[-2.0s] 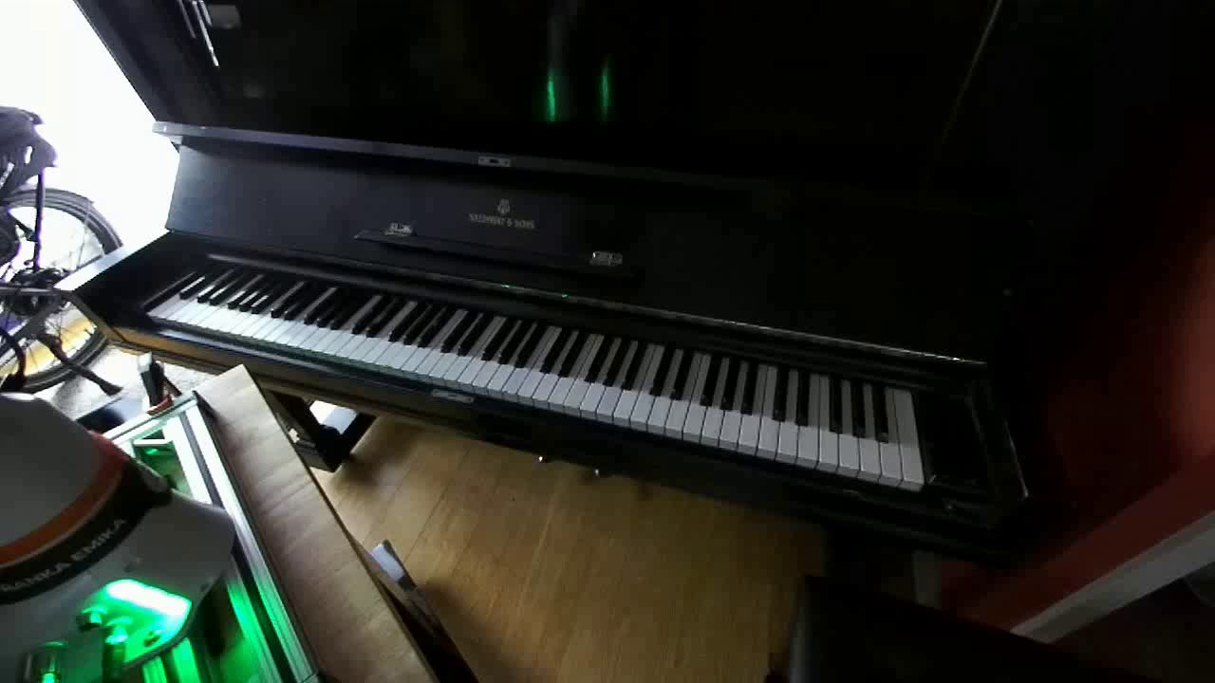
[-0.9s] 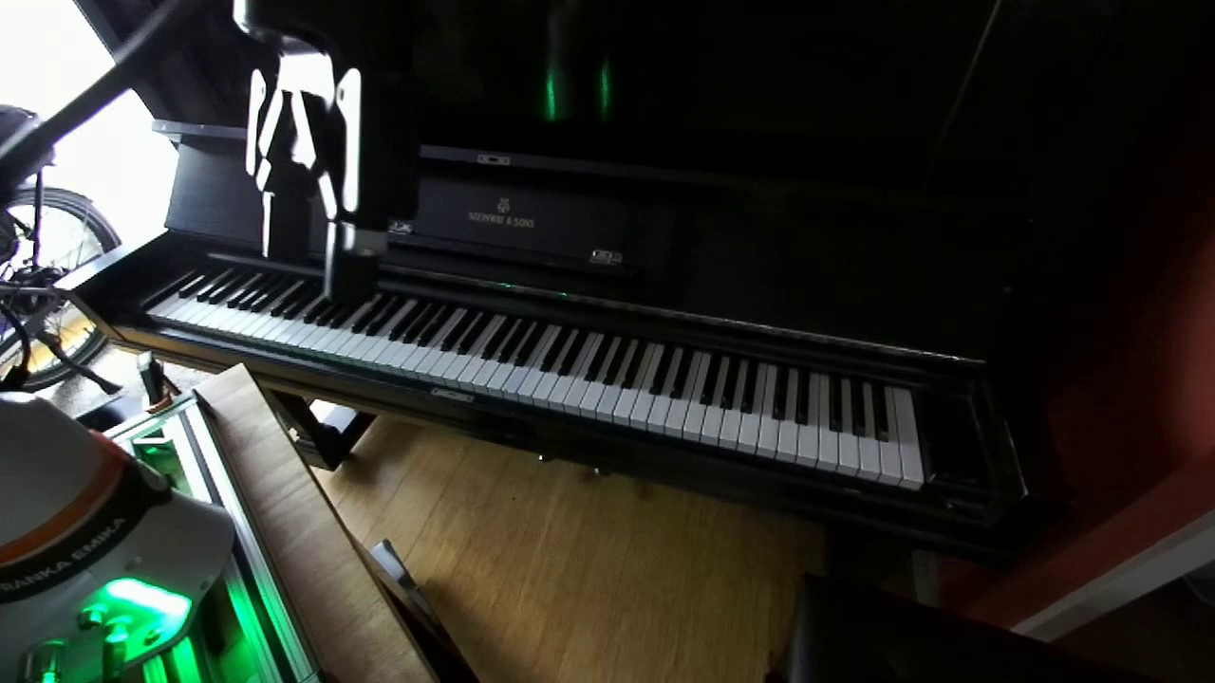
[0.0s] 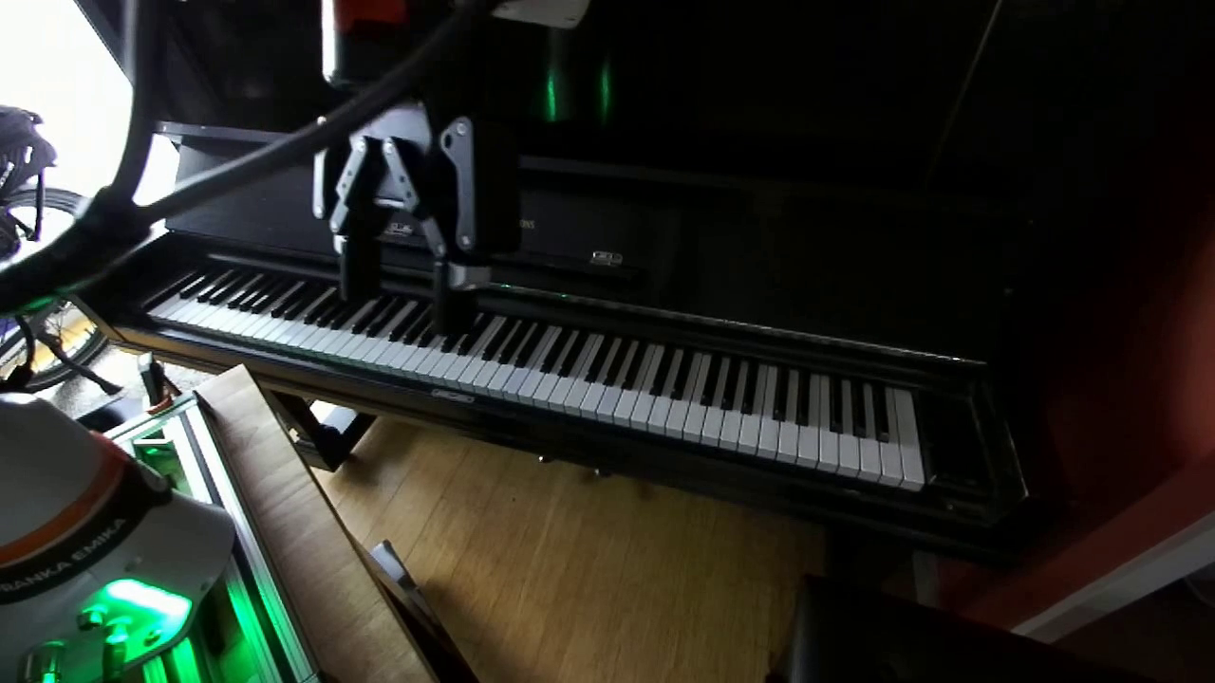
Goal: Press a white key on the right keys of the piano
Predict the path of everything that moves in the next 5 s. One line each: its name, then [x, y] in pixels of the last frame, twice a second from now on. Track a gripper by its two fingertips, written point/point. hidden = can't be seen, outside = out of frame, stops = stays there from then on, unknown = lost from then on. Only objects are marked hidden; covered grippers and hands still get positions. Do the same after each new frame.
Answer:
gripper: [450, 334]/[364, 303] [647, 332]/[548, 321] [663, 346]/[567, 333] [664, 354]/[569, 339] [707, 406]/[613, 393] [726, 425]/[637, 413] [733, 414]/[653, 402] [726, 434]/[697, 429] [724, 438]/[723, 438] [731, 436]/[730, 436] [737, 430]/[736, 430]

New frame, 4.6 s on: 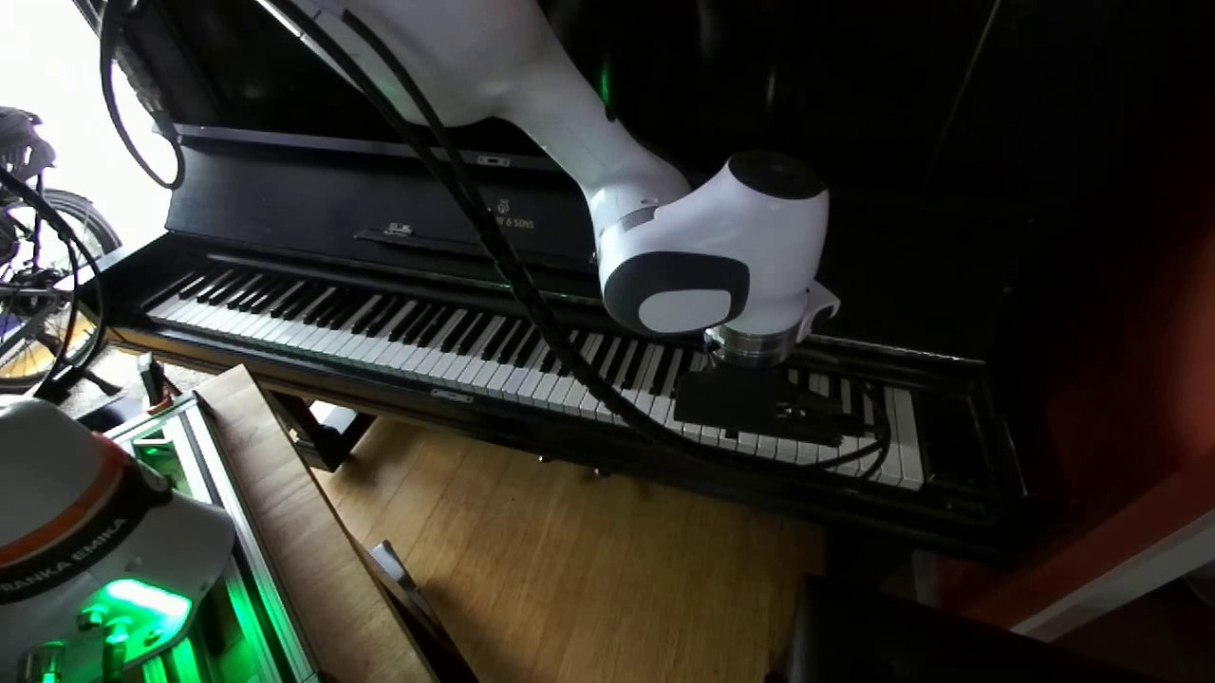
gripper: [733, 434]/[732, 434] [738, 430]/[737, 430] [738, 429]/[738, 429] [735, 426]/[735, 425] [732, 428]/[732, 428] [732, 428]/[731, 428] [732, 428]/[731, 428] [740, 408]/[739, 408] [755, 389]/[725, 386] [772, 353]/[699, 347] [770, 310]/[688, 305]

